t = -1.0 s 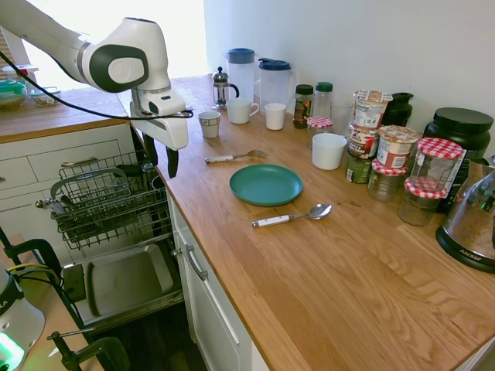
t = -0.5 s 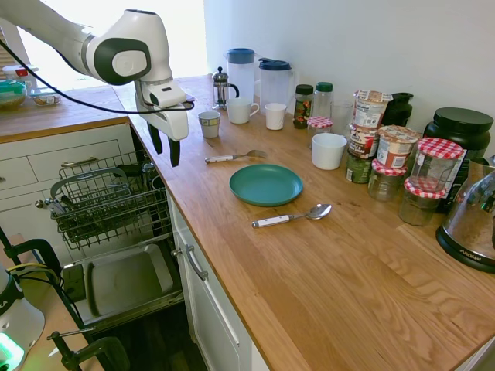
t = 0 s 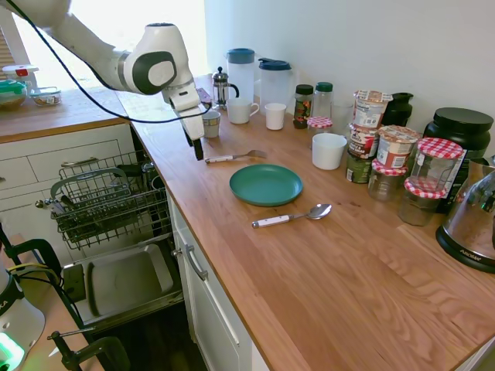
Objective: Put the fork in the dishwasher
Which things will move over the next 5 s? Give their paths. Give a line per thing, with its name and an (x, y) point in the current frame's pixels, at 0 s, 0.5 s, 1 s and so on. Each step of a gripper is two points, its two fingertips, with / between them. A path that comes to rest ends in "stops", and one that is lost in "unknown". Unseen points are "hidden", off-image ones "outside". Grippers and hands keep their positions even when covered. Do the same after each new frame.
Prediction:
white-handled metal fork: (236, 157) (236, 157) (236, 157) (236, 157) (236, 157) (232, 156) (221, 141) (167, 123) (121, 130) (74, 141) (63, 163)
gripper: (198, 157)/(190, 145) (214, 160)/(209, 148) (219, 165)/(214, 154) (221, 165)/(216, 155) (222, 162)/(219, 156) (219, 159)/(219, 157) (209, 149)/(209, 148) (158, 126)/(157, 125) (100, 125)/(99, 124) (57, 137)/(56, 136) (45, 162)/(44, 161)

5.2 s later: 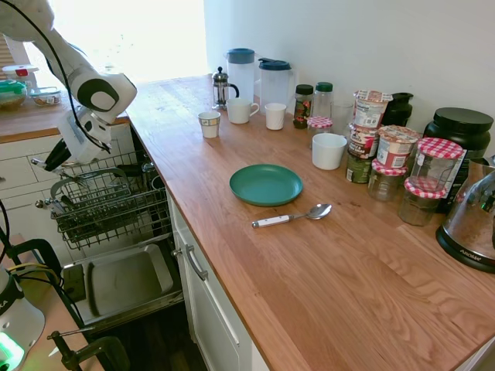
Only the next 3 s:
white-handled metal fork: (60, 172) (75, 181) (82, 186) (89, 191) (93, 195) (101, 206) (101, 206)
gripper: (48, 167)/(47, 166) (65, 176)/(64, 175) (76, 182)/(76, 181) (79, 186)/(79, 185) (82, 188)/(82, 187) (84, 189)/(83, 186) (83, 186)/(80, 179)

